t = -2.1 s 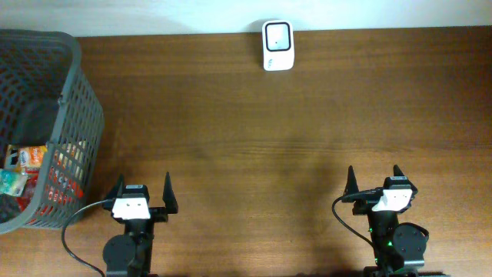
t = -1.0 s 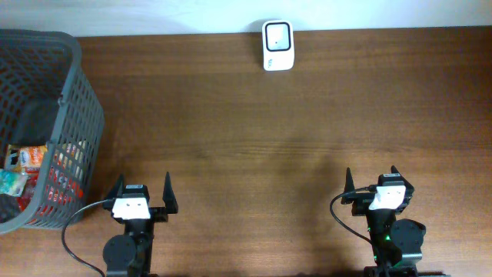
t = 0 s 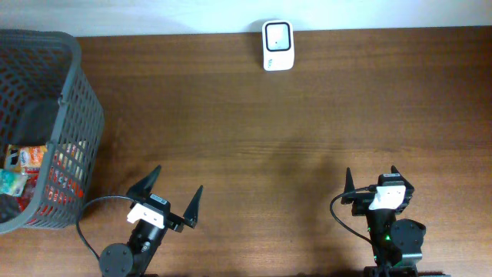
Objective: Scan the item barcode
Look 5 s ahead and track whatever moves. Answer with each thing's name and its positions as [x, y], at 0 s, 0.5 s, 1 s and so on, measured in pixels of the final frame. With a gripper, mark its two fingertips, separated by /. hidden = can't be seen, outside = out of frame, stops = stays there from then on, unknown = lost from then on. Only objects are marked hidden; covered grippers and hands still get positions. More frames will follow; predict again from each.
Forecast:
small orange tissue pack: [32, 157] [32, 157] [32, 157] hidden hidden [32, 157] [32, 157] [33, 158] [103, 114] [190, 89] [236, 137]
robot's left gripper: [160, 167]/[199, 185] [129, 157]/[179, 174] [122, 140]/[169, 142] [69, 149]/[118, 127] [1, 149]/[38, 105] outside outside/[28, 119] [32, 168]/[50, 149] outside [236, 141]/[237, 141] [114, 58]/[161, 48]

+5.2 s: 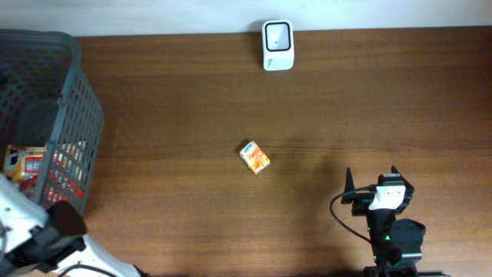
red candy bag: [48, 189] [48, 189] [48, 189] [46, 182] [146, 116] [249, 120] [272, 149] stops
robot's left gripper: outside outside/[13, 117] outside/[25, 151] [49, 196]/[57, 182] [39, 62]/[39, 62] [273, 140]/[280, 140] [197, 48]/[242, 44] [55, 83]/[101, 59] outside outside/[6, 146] [20, 170]/[46, 141]

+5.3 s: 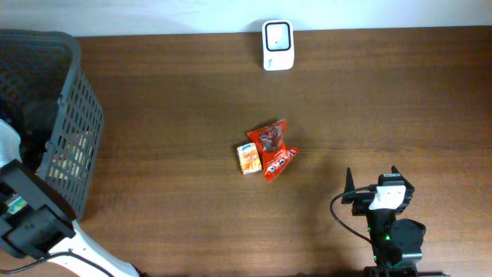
yellow snack bag: [49, 155] [37, 142] [116, 87] [252, 127] [241, 132] stops
small teal tissue pack: [14, 201] hidden hidden [14, 201] [14, 201] hidden [14, 201] [14, 199] [15, 189] [15, 180] [15, 176]
robot's left gripper: [39, 181]/[63, 153] [34, 155]/[34, 155] [139, 80]/[139, 80] [248, 140]/[250, 140] [167, 90]/[213, 87] outside/[4, 95] outside outside/[22, 165] [4, 168]/[29, 146] [2, 214]/[21, 189] [16, 195]/[16, 195]

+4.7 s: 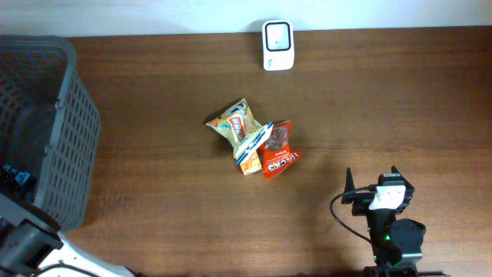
small teal tissue pack: [15, 176] hidden [127, 64] [204, 90] [266, 111] stops
robot's left gripper: [15, 215]/[29, 197] outside [134, 73]/[134, 73] [219, 110]/[249, 110] outside [13, 163]/[13, 163] outside [30, 182]/[30, 182] [130, 119]/[172, 111] [203, 124]/[242, 125] [204, 126]/[240, 127]

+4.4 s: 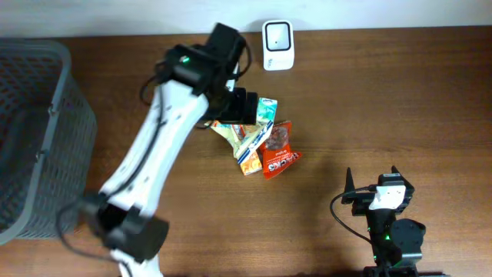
red candy bag: [278, 149] [278, 149] [278, 149] [278, 149] [278, 149] [278, 150] [285, 153] [303, 157] [307, 158] stops
yellow snack bag: [241, 132] [241, 132] [241, 132] [241, 131] [240, 130] [240, 129] [240, 129] [223, 136] [210, 138] [208, 136] [207, 135]
robot's left gripper: [208, 117]/[250, 118] [204, 126]/[240, 127] [201, 120]/[237, 121] [180, 125]/[216, 121] [179, 127]/[216, 124] [180, 126]/[217, 122] [181, 129]/[218, 126] [242, 127]/[242, 127] [192, 111]/[228, 111] [190, 128]/[224, 129] [181, 101]/[221, 100]
robot's right gripper: [350, 170]/[390, 168] [350, 170]/[390, 168] [350, 170]/[390, 168] [319, 186]/[349, 160] [303, 128]/[317, 109] [283, 138]/[311, 149] [284, 154]/[284, 154] [292, 135]/[325, 141] [283, 120]/[314, 125] [292, 133]/[329, 139] [290, 133]/[327, 139]

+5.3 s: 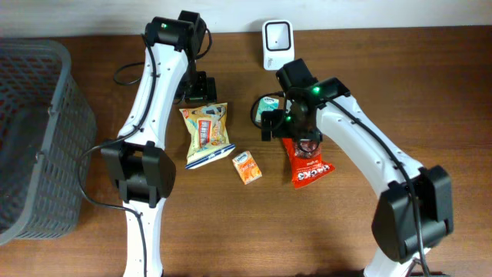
red candy bag: [307, 158] [305, 161] [277, 153] [283, 149] [300, 149] [283, 140] [238, 99] [243, 109] [251, 118] [259, 127] [298, 135]
small teal tissue pack: [267, 110] hidden hidden hidden [267, 110] hidden [267, 111] hidden hidden [279, 108] hidden
robot's left gripper: [170, 109]/[207, 106] [170, 108]/[208, 105] [170, 108]/[208, 104] [179, 112]/[216, 109] [271, 138]/[300, 141] [275, 136]/[276, 136] [238, 89]/[238, 89] [244, 124]/[255, 128] [235, 80]/[235, 80] [281, 117]/[281, 117] [299, 133]/[299, 133]
robot's right gripper: [264, 136]/[299, 138] [290, 148]/[307, 142] [263, 130]/[263, 130] [306, 136]/[318, 138] [345, 125]/[374, 143] [344, 117]/[373, 134] stops

